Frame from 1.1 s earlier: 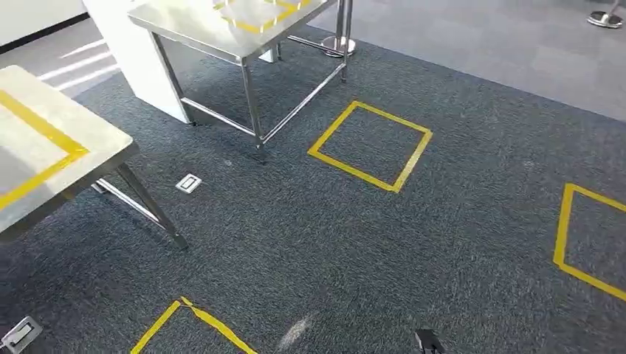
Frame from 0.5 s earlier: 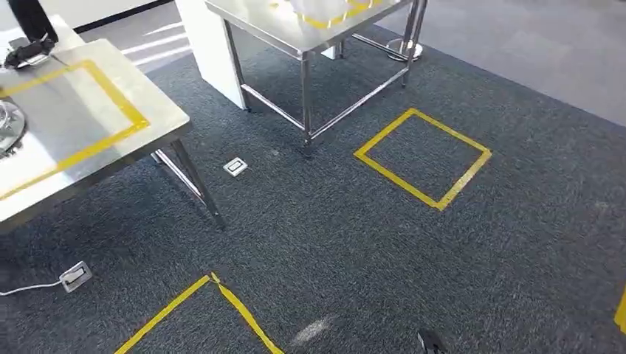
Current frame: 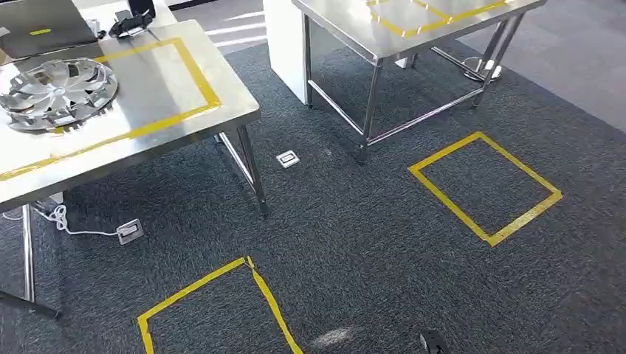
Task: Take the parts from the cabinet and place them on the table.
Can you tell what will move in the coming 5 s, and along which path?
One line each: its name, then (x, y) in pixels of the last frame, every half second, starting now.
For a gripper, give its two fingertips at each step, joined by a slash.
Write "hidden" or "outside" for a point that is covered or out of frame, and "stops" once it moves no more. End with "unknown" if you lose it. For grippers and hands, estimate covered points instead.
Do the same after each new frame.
white curved plastic part: hidden hidden hidden hidden hidden hidden hidden hidden hidden (23, 209) (41, 265)
left gripper: outside outside outside outside outside outside outside outside outside (52, 215)/(37, 212) (41, 225)/(27, 226)

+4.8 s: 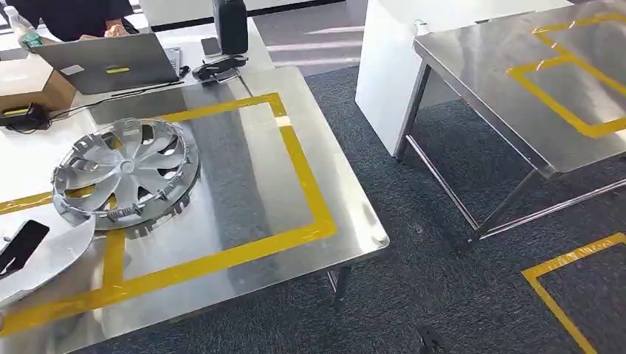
white curved plastic part: (41, 262) (41, 269) (41, 249) (44, 227) (60, 199) (75, 170) (90, 149) (111, 124) (124, 107) (128, 89) (131, 76)
left gripper: (41, 225)/(27, 226) outside outside outside outside outside outside (106, 305)/(89, 295) outside outside outside
right gripper: (418, 329)/(428, 326) (416, 327)/(426, 324) (414, 327)/(425, 324) (413, 328)/(425, 326) (419, 333)/(430, 330) (424, 337)/(435, 334) (448, 343)/(459, 341) (440, 348)/(451, 346) (445, 347)/(456, 344) (432, 340)/(445, 337) (437, 343)/(449, 340)

